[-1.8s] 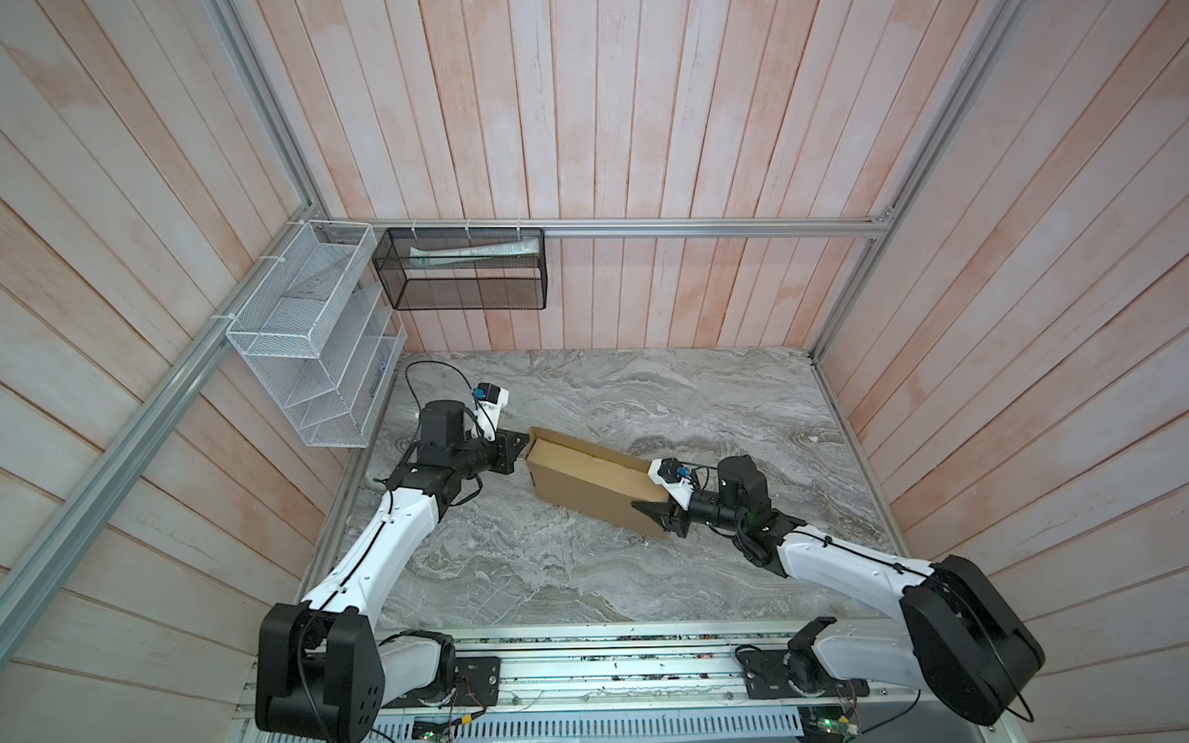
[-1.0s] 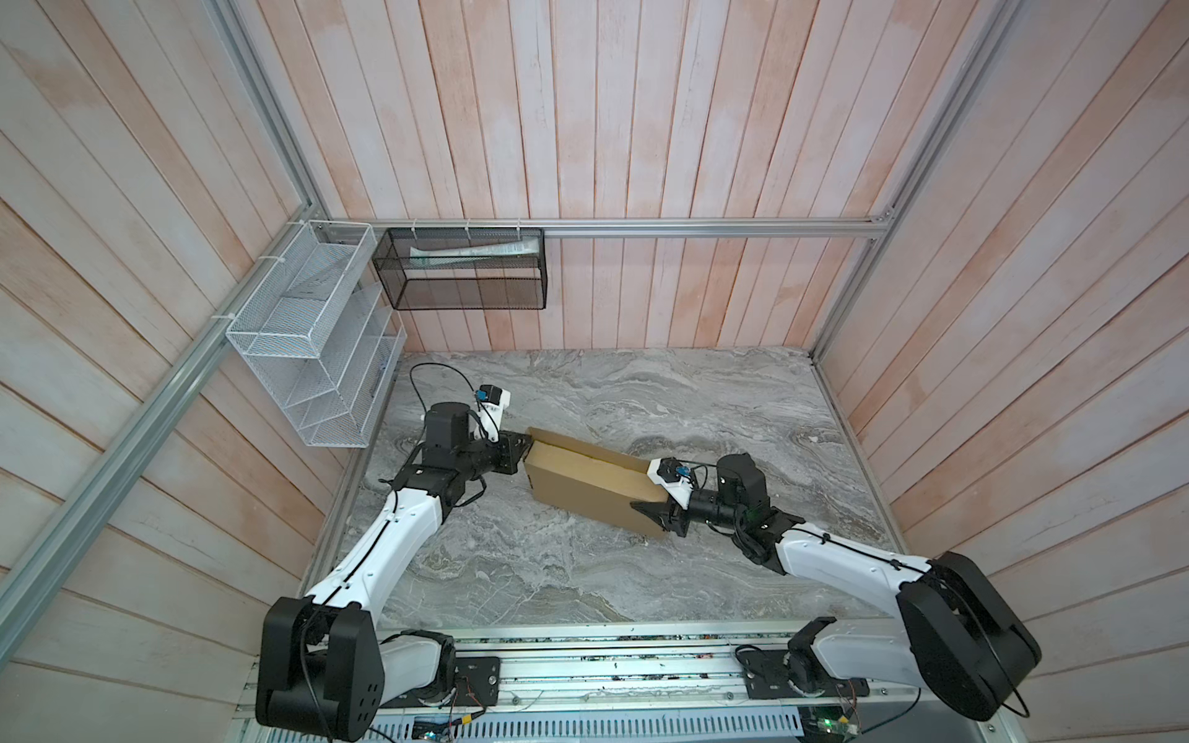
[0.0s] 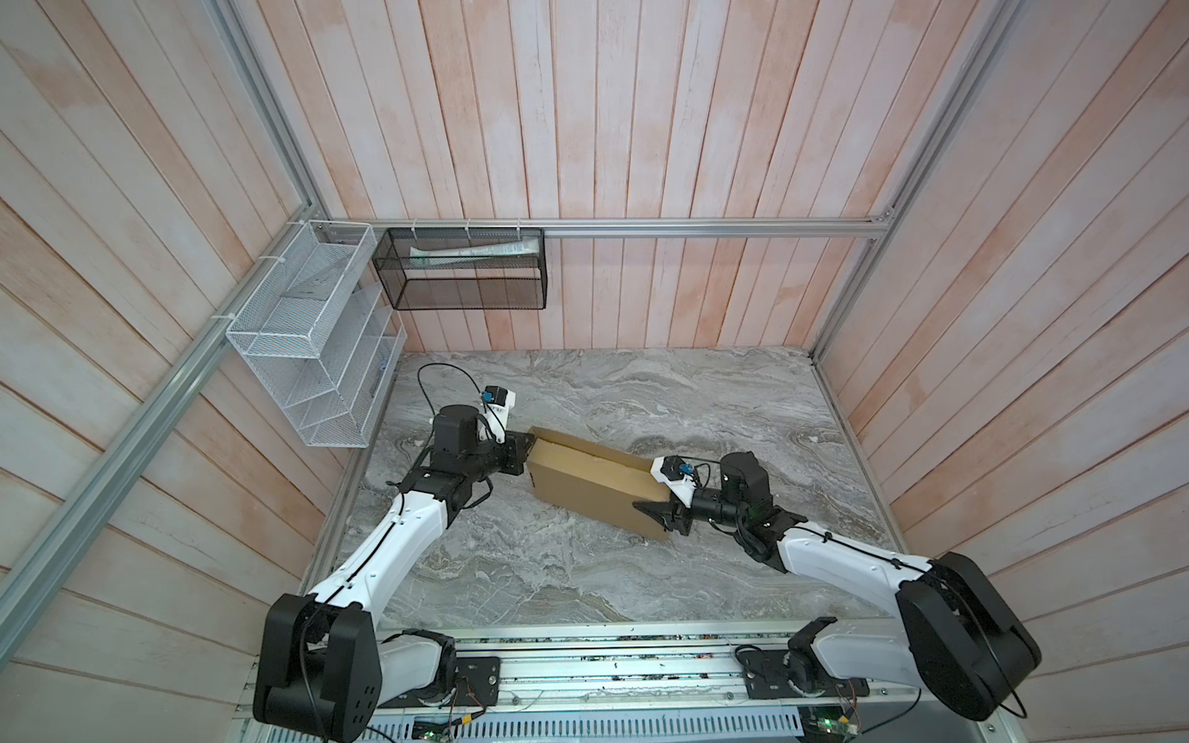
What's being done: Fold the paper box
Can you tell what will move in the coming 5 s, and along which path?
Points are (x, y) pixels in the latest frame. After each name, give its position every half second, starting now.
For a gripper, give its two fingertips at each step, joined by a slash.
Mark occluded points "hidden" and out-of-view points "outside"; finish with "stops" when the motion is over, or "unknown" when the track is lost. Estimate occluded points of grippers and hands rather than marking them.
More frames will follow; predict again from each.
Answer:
robot's right gripper: (634, 504)/(642, 481) (634, 508)/(643, 478) (637, 506)/(650, 472) (648, 506)/(664, 471) (662, 492)/(683, 457) (660, 449)/(681, 427) (641, 460)/(667, 429) (616, 485)/(641, 447) (615, 486)/(640, 447) (615, 495)/(640, 450) (614, 503)/(634, 457)

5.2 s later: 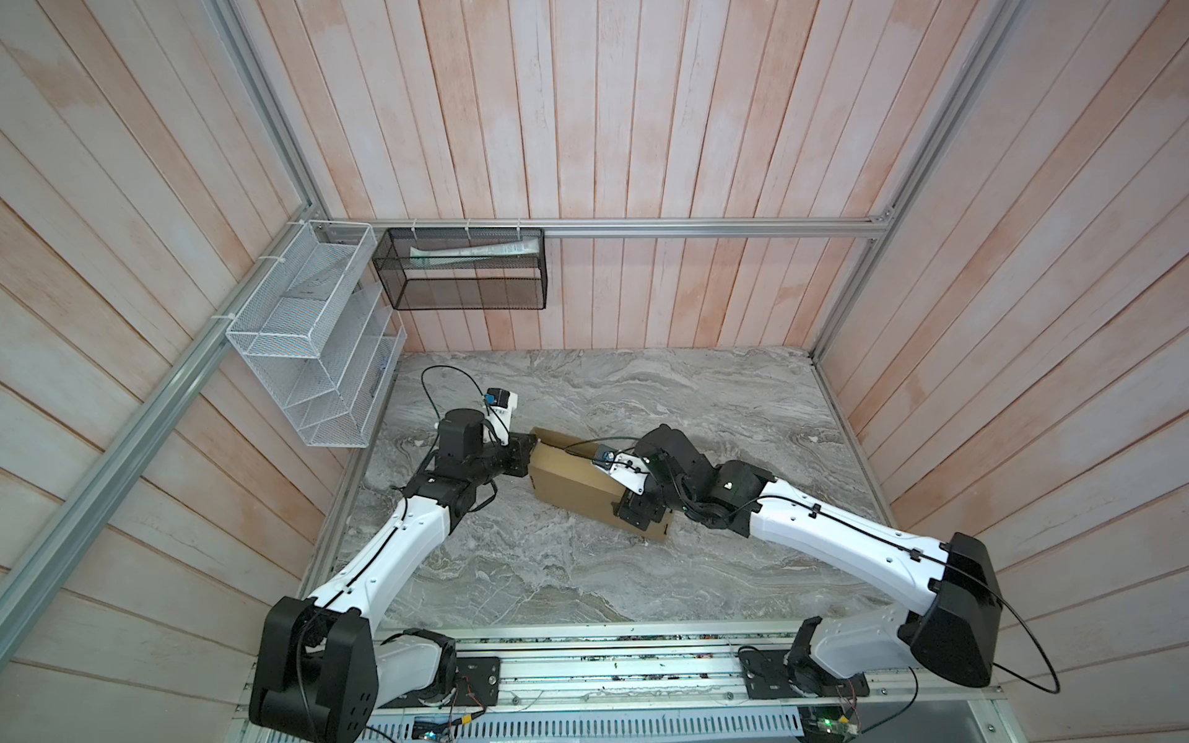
robot's right gripper: (613, 503)/(634, 458) (617, 495)/(635, 458) (619, 492)/(634, 460) (621, 491)/(635, 462) (620, 491)/(636, 458) (618, 485)/(641, 448) (647, 466)/(664, 454) (678, 476)/(692, 472) (678, 481)/(688, 479) stops

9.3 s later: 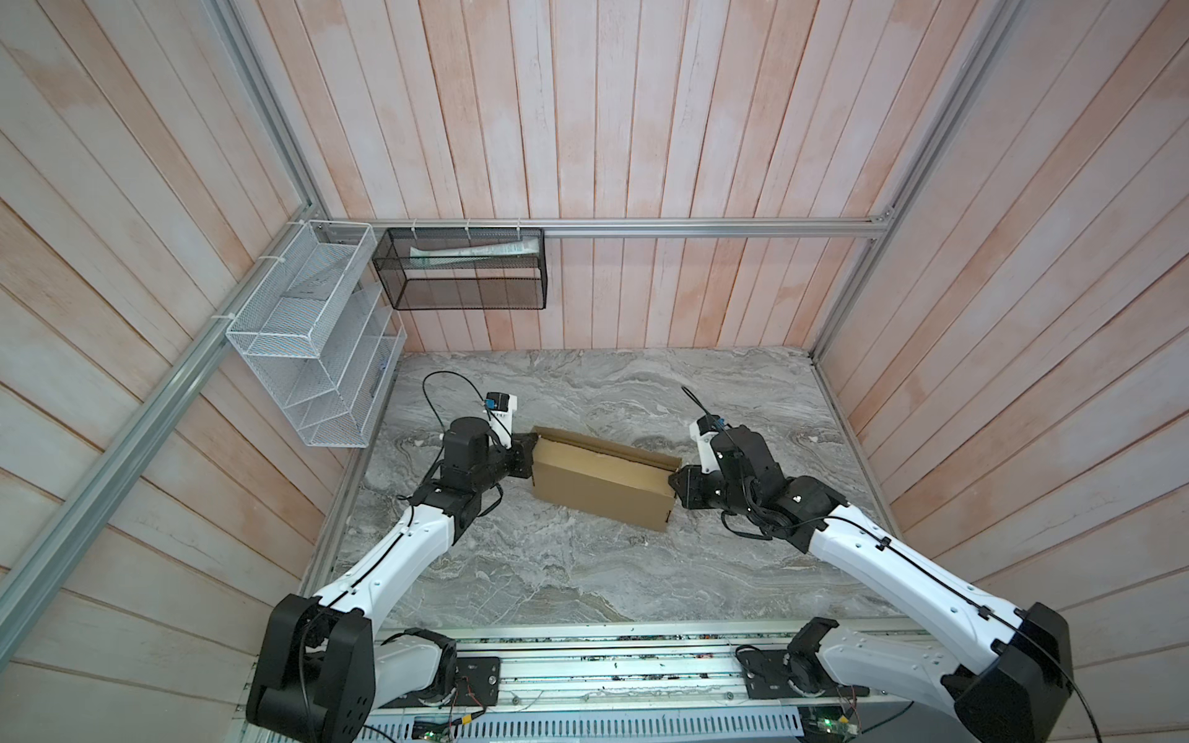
robot's right gripper: (669, 480)/(675, 480) (668, 484)/(676, 484) (672, 484)/(677, 484) (675, 482)/(677, 483) (676, 482)/(679, 482) (678, 485)/(680, 485) (676, 483)/(686, 483) (676, 466)/(701, 460) (641, 477)/(672, 443) (627, 488)/(650, 448) (623, 481)/(643, 447)

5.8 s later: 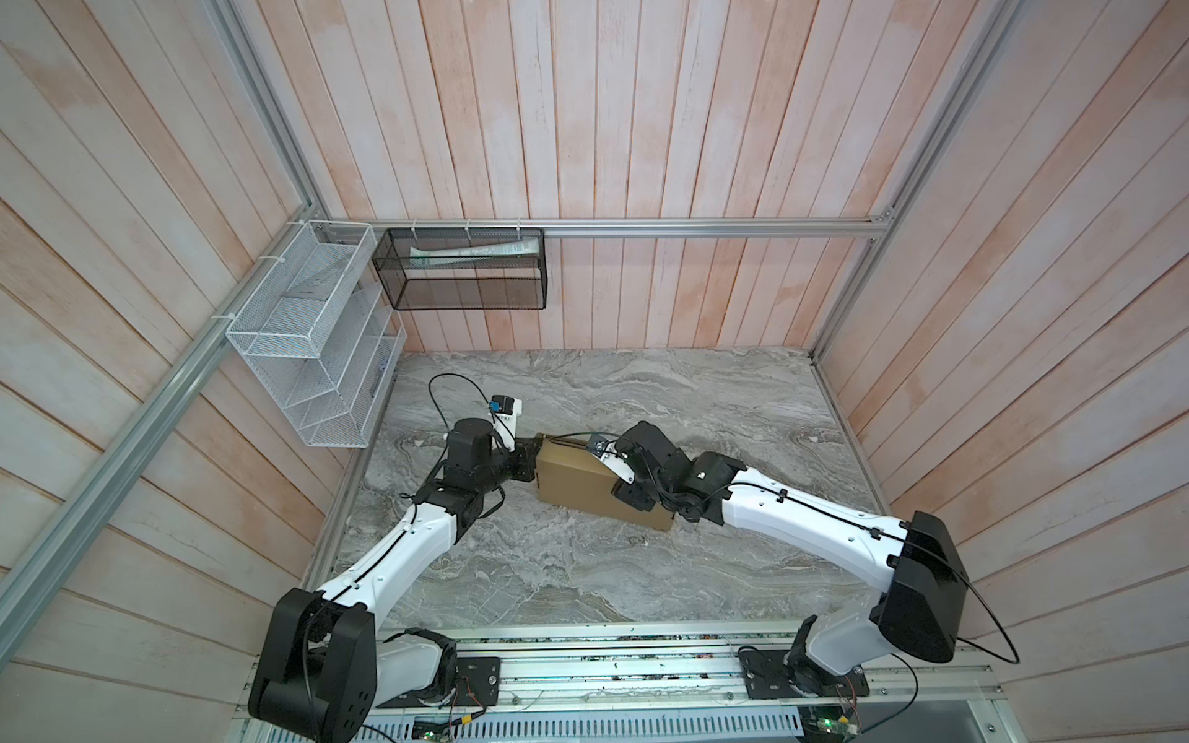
robot's left gripper: (540, 442)/(541, 442) (536, 447)/(544, 448) (528, 453)/(542, 454) (510, 424)/(530, 421) (522, 431)/(540, 425) (525, 432)/(541, 426) (529, 436)/(542, 431) stops
robot's right gripper: (619, 482)/(637, 451) (619, 481)/(635, 455) (620, 476)/(634, 453) (618, 475)/(631, 454) (617, 476)/(629, 455) (617, 476)/(629, 455) (617, 476)/(628, 456) (617, 476)/(629, 456) (615, 480)/(632, 453) (612, 462)/(637, 437) (651, 447)/(681, 441)

